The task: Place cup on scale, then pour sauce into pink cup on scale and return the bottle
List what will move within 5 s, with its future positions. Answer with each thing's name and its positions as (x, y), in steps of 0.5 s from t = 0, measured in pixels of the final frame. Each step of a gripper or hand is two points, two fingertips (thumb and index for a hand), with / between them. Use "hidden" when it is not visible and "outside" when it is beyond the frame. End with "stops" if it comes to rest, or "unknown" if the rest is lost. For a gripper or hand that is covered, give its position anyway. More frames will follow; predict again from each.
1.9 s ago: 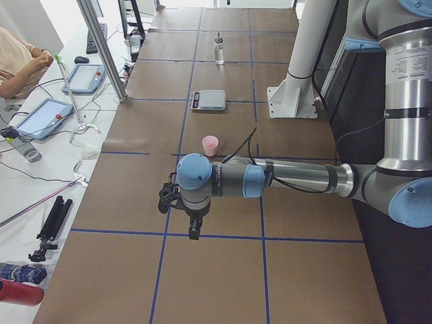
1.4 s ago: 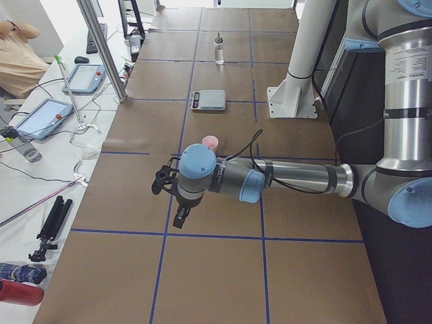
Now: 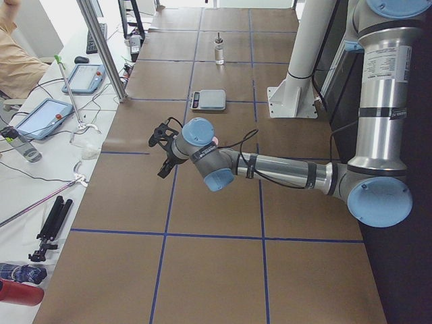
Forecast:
pink cup: (210, 145) (210, 145) (210, 145) (209, 144) (209, 144) (209, 125) (208, 105) (208, 90) (207, 92) stops
hand on the left: outside (30, 47)/(35, 51) (33, 49)/(38, 53) (36, 51)/(41, 54) (39, 53)/(44, 56) (38, 54)/(43, 56) stops
robot's left gripper: (166, 168)/(176, 151) (188, 156)/(191, 142) (202, 151)/(204, 140) (208, 153)/(210, 143) (209, 148)/(209, 147) (206, 131)/(206, 131) (208, 97)/(208, 97) (209, 92)/(209, 92) (209, 95)/(209, 94) (211, 94)/(211, 87) (206, 95)/(212, 83)

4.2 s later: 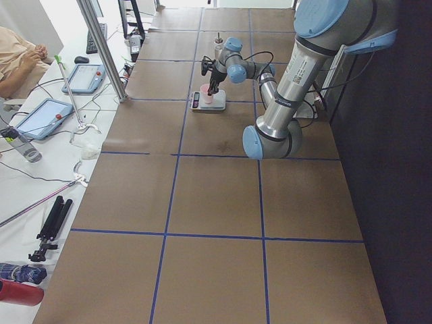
robot's left gripper: (210, 95)/(210, 94) (210, 92)/(212, 81) (199, 105)/(208, 94) (178, 160)/(190, 146) (184, 219)/(193, 199) (195, 239)/(200, 215) (202, 237)/(205, 213) stops
robot's right gripper: (210, 5)/outside (209, 4)/outside (209, 13)/(206, 9) (217, 25)/(215, 21) (223, 29)/(222, 24) (226, 28)/(224, 22) (224, 34)/(222, 28) (225, 40)/(223, 34) (225, 46)/(223, 39) (223, 52)/(221, 45) (222, 55)/(221, 48)

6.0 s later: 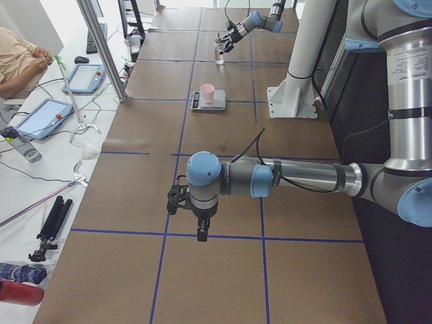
clear glass sauce bottle: (219, 51) (218, 49) (216, 48) (211, 48) (203, 49) (199, 52) (195, 56) (195, 60) (196, 62) stops
robot's right gripper: (221, 55)/(219, 47) (218, 53)/(217, 47) (217, 50)/(216, 45) (211, 51)/(210, 46) (203, 54)/(201, 45) (196, 59)/(195, 48) (193, 66)/(192, 55) (194, 66)/(192, 55) (196, 69)/(195, 58) (196, 71)/(194, 62) (197, 72)/(195, 63)

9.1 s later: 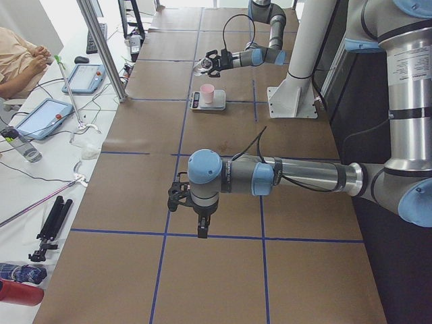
clear glass sauce bottle: (203, 66) (204, 64) (206, 62) (207, 59) (208, 55) (210, 52) (211, 50) (211, 51) stops
robot's right gripper: (202, 74)/(200, 63) (205, 65)/(203, 55) (207, 64)/(205, 56) (206, 62)/(206, 55) (208, 57)/(209, 51) (210, 52)/(212, 47) stops

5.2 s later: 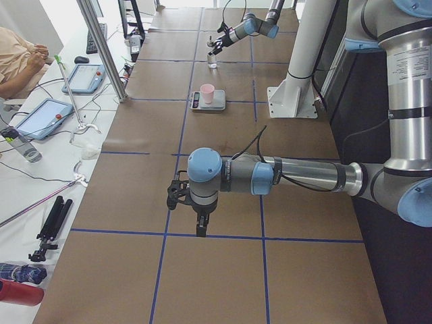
hand on the left: (38, 54)/(43, 57) (40, 55)/(45, 58) (41, 56)/(47, 59) (43, 57)/(49, 61) (44, 58)/(49, 61) (44, 58)/(50, 62) (45, 59)/(51, 62) (45, 59)/(51, 63) (43, 58)/(49, 61) (42, 56)/(47, 59) (41, 55)/(45, 57)
hand on the right: (44, 52)/(47, 57) (44, 51)/(48, 55) (44, 50)/(49, 53) (44, 49)/(49, 51) (37, 43)/(38, 43) (29, 37)/(27, 34) (23, 33)/(20, 28) (25, 35)/(21, 30) (29, 40)/(28, 38) (36, 46)/(38, 47) (41, 51)/(45, 55)
robot's right gripper: (210, 55)/(213, 47) (209, 54)/(212, 46) (211, 53)/(214, 45) (218, 54)/(219, 46) (223, 53)/(224, 45) (223, 49)/(224, 39) (214, 39)/(215, 27) (208, 27)/(207, 15) (205, 16)/(202, 6) (210, 8)/(208, 0) (217, 11)/(216, 6)

